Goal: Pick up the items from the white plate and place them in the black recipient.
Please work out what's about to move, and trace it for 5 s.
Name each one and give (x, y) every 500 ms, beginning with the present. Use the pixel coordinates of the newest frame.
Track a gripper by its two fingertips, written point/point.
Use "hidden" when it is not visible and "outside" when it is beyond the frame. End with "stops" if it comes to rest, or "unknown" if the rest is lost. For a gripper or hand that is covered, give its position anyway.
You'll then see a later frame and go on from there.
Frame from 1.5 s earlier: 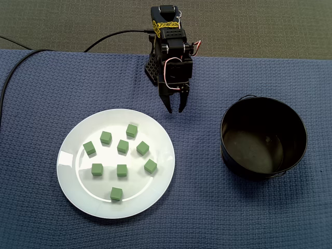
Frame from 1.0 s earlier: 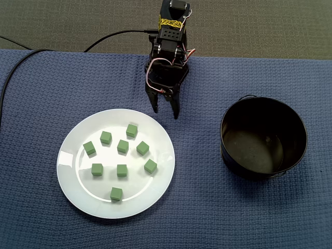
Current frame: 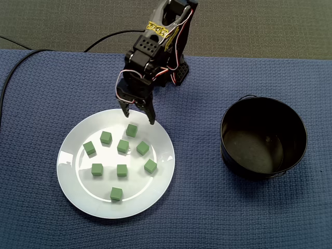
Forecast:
green cube: (132, 130) (130, 130) (129, 130) (127, 130) (162, 117) (222, 123) (242, 146) (246, 158) stops
gripper: (126, 120)/(141, 127) (119, 128)/(134, 136) (120, 133)/(130, 138) (121, 133)/(123, 134) (146, 114)/(147, 115) (229, 122)/(231, 123) (222, 127)/(243, 136) (140, 121)/(149, 143) (130, 130)/(140, 146) (136, 138)/(147, 152) (135, 143)/(144, 155)

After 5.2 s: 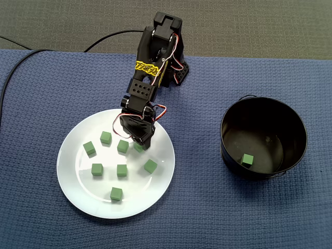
green cube: (140, 146) (171, 142) (203, 139) (234, 135) (234, 133) (234, 133) (234, 133) (234, 133) (234, 133) hidden (234, 133)
green cube: (150, 166) (150, 166) (150, 166) (150, 166) (150, 166) (150, 166) (150, 166) (148, 162) (212, 125) (241, 142) (245, 147)
gripper: (135, 143)/(138, 147) (139, 133)/(140, 134) (234, 108)/(236, 109) (234, 127)/(252, 131) (148, 132)/(159, 153) (141, 154)/(150, 171) (144, 163)/(155, 176) (144, 166)/(145, 167) (190, 128)/(191, 128) (240, 144)/(241, 145) (174, 136)/(176, 154)

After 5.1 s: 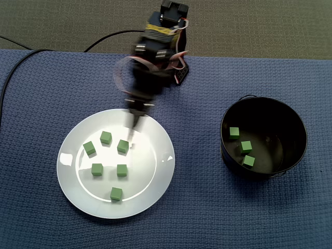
green cube: (123, 146) (123, 146) (123, 146) (155, 129) (187, 111) (231, 125) (257, 149) (261, 156) stops
gripper: (141, 128)/(130, 146) (118, 125)/(105, 142) (122, 137)/(115, 153) (124, 139)/(123, 141) (123, 116)/(123, 117) (249, 127)/(250, 128) (236, 131)/(260, 148) (116, 117)/(104, 139) (106, 121)/(99, 140) (104, 126)/(100, 136) (107, 128)/(106, 130)

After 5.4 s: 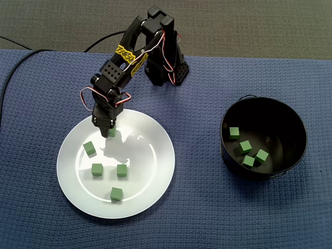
green cube: (110, 131) (193, 121) (259, 118) (255, 141) (255, 145) stops
green cube: (122, 170) (122, 170) (122, 170) (122, 170) (122, 170) (122, 170) (122, 170) (122, 170) (122, 170) hidden (227, 110)
gripper: (108, 128)/(107, 129) (128, 107)/(128, 108) (257, 128)/(259, 129) (245, 133)/(267, 142) (109, 138)/(104, 156) (108, 151)/(106, 171) (116, 159)/(116, 178) (118, 163)/(119, 181) (120, 166)/(120, 170) (103, 135)/(103, 136) (261, 101)/(263, 101)

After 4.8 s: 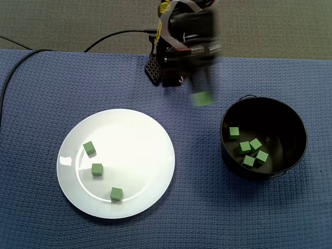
green cube: (202, 99) (264, 127) (241, 126) stops
green cube: (89, 148) (89, 148) (89, 148) (89, 148) (89, 148) (89, 148) (89, 147) (98, 137) (156, 107) (239, 124) (254, 133)
gripper: (199, 104)/(200, 104) (258, 129)/(260, 129) (209, 123)/(234, 137) (75, 124)/(75, 142) (73, 134)/(76, 151) (87, 139)/(90, 156) (87, 144)/(90, 157) (85, 138)/(85, 140) (190, 103)/(191, 103) (254, 126)/(256, 126) (230, 122)/(261, 127)

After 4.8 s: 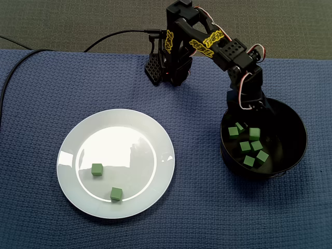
green cube: (97, 169) (97, 169) (97, 169) hidden hidden hidden (133, 104) (245, 103) (271, 132) (271, 145) (278, 144)
gripper: (247, 128)/(268, 129) (127, 114)/(133, 134) (88, 133)/(77, 156) (95, 154)/(88, 178) (100, 163)/(98, 178) (93, 161)/(93, 162) (122, 96)/(122, 96) (260, 98)/(262, 98) (261, 137)/(262, 138) (255, 132)/(289, 141) (132, 135)/(131, 163)

